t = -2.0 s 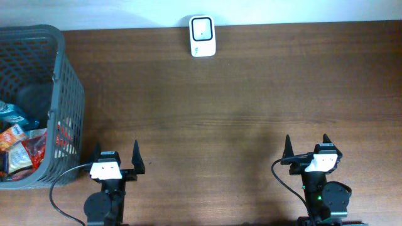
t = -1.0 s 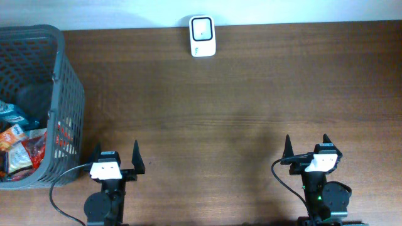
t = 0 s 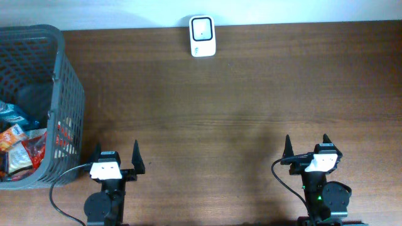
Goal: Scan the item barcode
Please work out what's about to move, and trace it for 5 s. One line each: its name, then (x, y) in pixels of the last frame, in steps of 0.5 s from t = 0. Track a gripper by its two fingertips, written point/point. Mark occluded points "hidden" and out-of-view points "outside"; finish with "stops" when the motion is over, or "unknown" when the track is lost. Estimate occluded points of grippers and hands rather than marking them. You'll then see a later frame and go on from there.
red snack bag: (41, 146) (41, 146) (41, 146) (41, 146) (41, 146) (41, 146) (42, 146) (44, 145) (45, 139) (41, 115) (29, 72)
robot's left gripper: (100, 145)/(134, 142) (110, 138)/(152, 156) (83, 109)/(132, 126) (86, 68)/(130, 78) outside/(4, 48) outside/(18, 101) (23, 152)/(41, 121) (40, 158)/(55, 130) (47, 143)/(48, 139) (27, 116)/(27, 116) outside

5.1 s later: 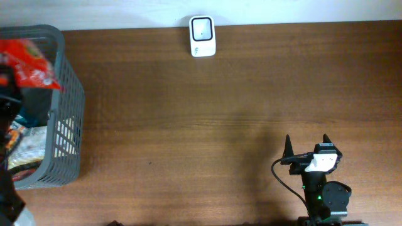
red snack bag: (26, 64) (158, 61) (229, 93) (229, 105) stops
white snack bag with blue edges: (33, 146) hidden (33, 146) (33, 146) (33, 146) (33, 146) (33, 146) (34, 146) (36, 144) (38, 143) (35, 138)
robot's left gripper: (10, 68)/(10, 68) (159, 57)/(159, 57) (229, 84)/(229, 84) (216, 94)/(244, 99) (188, 58)/(205, 60) (3, 91)/(38, 62) (8, 111)/(36, 81) (10, 143)/(28, 111) (43, 160)/(58, 131) (56, 155)/(62, 141) (60, 151)/(61, 151)

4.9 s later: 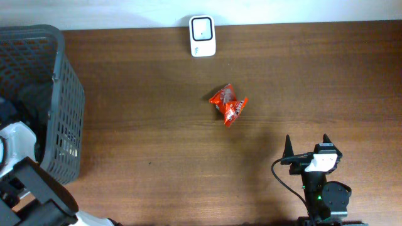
red snack bag: (229, 105) (229, 105) (229, 105) (229, 105) (239, 106) (246, 107) stops
white snack bag with blue edges: (38, 144) (23, 110) (48, 50) (174, 75) (213, 98) (216, 103) (210, 104) stops
robot's left gripper: (61, 153)/(61, 153) (23, 119)/(23, 119) (70, 57)/(71, 57) (202, 85)/(203, 85) (208, 108)/(214, 109) (200, 99)/(216, 101) (74, 76)/(115, 65) outside/(24, 90) outside/(19, 89) outside/(12, 90) (1, 115)/(15, 99)

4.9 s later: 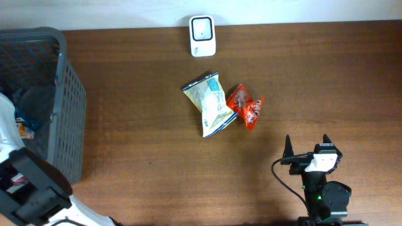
teal mouthwash bottle: (15, 114) (15, 114) (15, 116) (13, 83) (120, 49) (203, 46) (231, 73) (232, 75) stops
robot's left gripper: outside/(14, 95) (1, 114)/(10, 104) (2, 112)/(8, 105) outside (49, 10)/(54, 3) (201, 30)/(209, 28) (224, 59)/(232, 59) (224, 56)/(243, 57) (206, 35)/(236, 37) (19, 94)/(56, 67) outside/(9, 104)

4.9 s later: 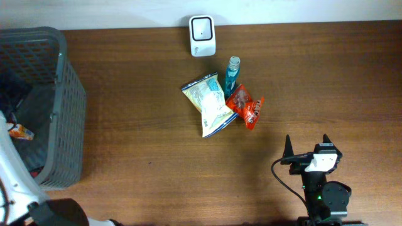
small orange pack: (18, 131) (18, 131) (18, 131) (18, 133) hidden hidden hidden (182, 94) stops
robot's left gripper: outside/(22, 94) (6, 138)/(16, 115) (17, 137)/(25, 118) (17, 135)/(20, 130) outside (127, 31)/(127, 31) (180, 86)/(183, 86) (162, 68)/(183, 65) (27, 39)/(64, 16) outside/(8, 98) (18, 172)/(29, 141)

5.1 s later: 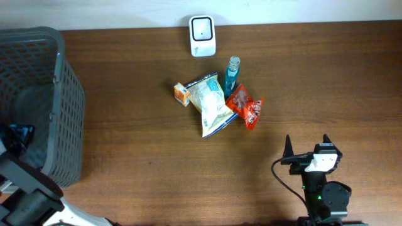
black and red packet: hidden hidden hidden (26, 158) (3, 109) (116, 43) (154, 89) (170, 111) (170, 116) stops
robot's left gripper: (22, 176)/(33, 146) (25, 185)/(34, 158) (30, 177)/(33, 167) (26, 161)/(27, 160) outside (112, 46)/(114, 45) (171, 99)/(172, 99) (164, 105)/(178, 104) (123, 71)/(156, 62) (126, 86)/(158, 79) (100, 108)/(137, 101)

